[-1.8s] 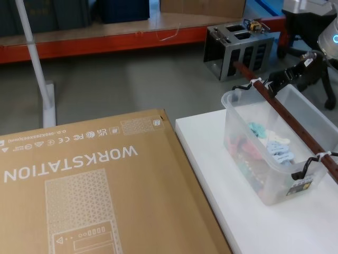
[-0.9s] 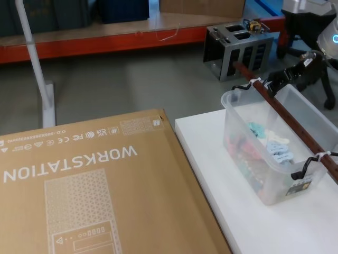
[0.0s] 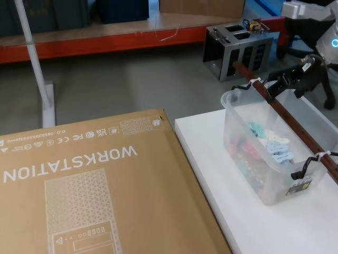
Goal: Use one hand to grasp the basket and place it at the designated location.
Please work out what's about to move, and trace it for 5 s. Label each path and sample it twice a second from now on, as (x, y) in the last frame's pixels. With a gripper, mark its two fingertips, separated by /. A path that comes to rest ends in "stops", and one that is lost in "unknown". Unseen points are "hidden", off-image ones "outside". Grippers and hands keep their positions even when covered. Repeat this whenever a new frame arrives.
clear plastic basket with wooden handle: (279, 139) (279, 139) (279, 139) (279, 139) (280, 139) (281, 138) (279, 134) (281, 119) (276, 106) (261, 104) (246, 101)
robot's right gripper: (292, 113)/(276, 84) (291, 121)/(275, 93) (290, 128)/(275, 101) (290, 130)/(275, 103) (285, 121)/(276, 106) (283, 115)/(279, 108) (284, 111)/(280, 104) (286, 96)/(282, 89) (282, 83)/(277, 76) (268, 76)/(262, 70) (253, 72)/(246, 66)

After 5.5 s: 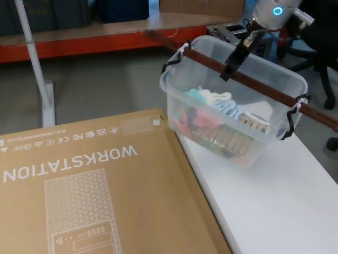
clear plastic basket with wooden handle: (231, 99) (212, 108) (196, 120) (185, 133) (174, 146) (164, 159) (158, 169) (153, 179) (151, 187) (150, 193) (151, 197)
robot's right gripper: (232, 78)/(224, 73) (215, 89)/(206, 85) (197, 101)/(188, 98) (184, 115)/(174, 113) (173, 128)/(163, 128) (163, 139)/(153, 139) (154, 150)/(144, 150) (150, 159)/(140, 160) (148, 170)/(138, 170) (147, 176)/(137, 177) (149, 181)/(139, 182)

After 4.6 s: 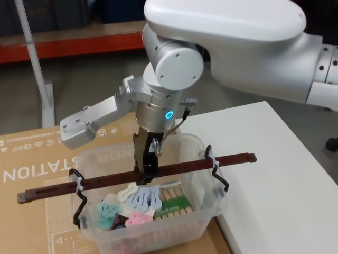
clear plastic basket with wooden handle: (149, 194) (151, 198) (152, 201) stops
robot's right gripper: (147, 177)/(137, 178) (149, 182)/(139, 183) (150, 188)/(140, 189) (156, 188)/(137, 191) (165, 182)/(128, 186) (167, 179)/(126, 181) (169, 166)/(128, 165) (173, 156)/(132, 153) (179, 142)/(138, 135) (180, 145)/(140, 138) (180, 147)/(140, 141)

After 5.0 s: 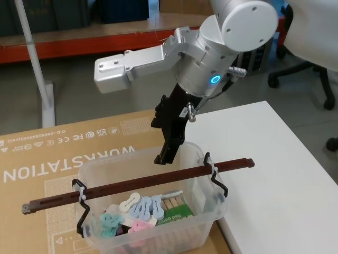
clear plastic basket with wooden handle: (152, 201) (152, 201) (152, 201) (152, 201) (152, 201) (152, 201) (152, 201) (152, 200) (153, 200) (152, 189) (158, 166)
robot's right gripper: (180, 147)/(140, 142) (178, 160)/(138, 159) (175, 175)/(135, 180) (173, 181)/(134, 188) (174, 183)/(135, 190) (174, 184)/(136, 190) (171, 185)/(142, 190) (162, 187)/(151, 189) (162, 187)/(152, 188) (161, 173)/(151, 174) (167, 150)/(158, 150)

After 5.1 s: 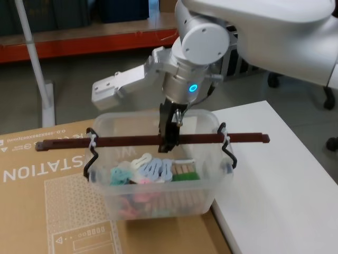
clear plastic basket with wooden handle: (160, 162) (170, 143) (185, 123) (204, 110) (225, 104) (249, 102) (266, 106) (274, 108) (275, 117) (275, 123) (275, 125)
robot's right gripper: (169, 147)/(160, 147) (181, 126)/(172, 125) (196, 105)/(187, 102) (214, 92)/(206, 88) (233, 86)/(225, 81) (256, 84)/(250, 78) (274, 89)/(268, 83) (282, 92)/(277, 85) (283, 100)/(279, 94) (281, 110)/(277, 104) (280, 112)/(276, 106)

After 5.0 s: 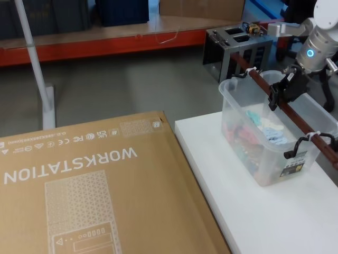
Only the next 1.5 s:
robot's right gripper: (280, 112)/(276, 106) (281, 113)/(272, 98) (285, 106)/(269, 80) (290, 88)/(276, 59)

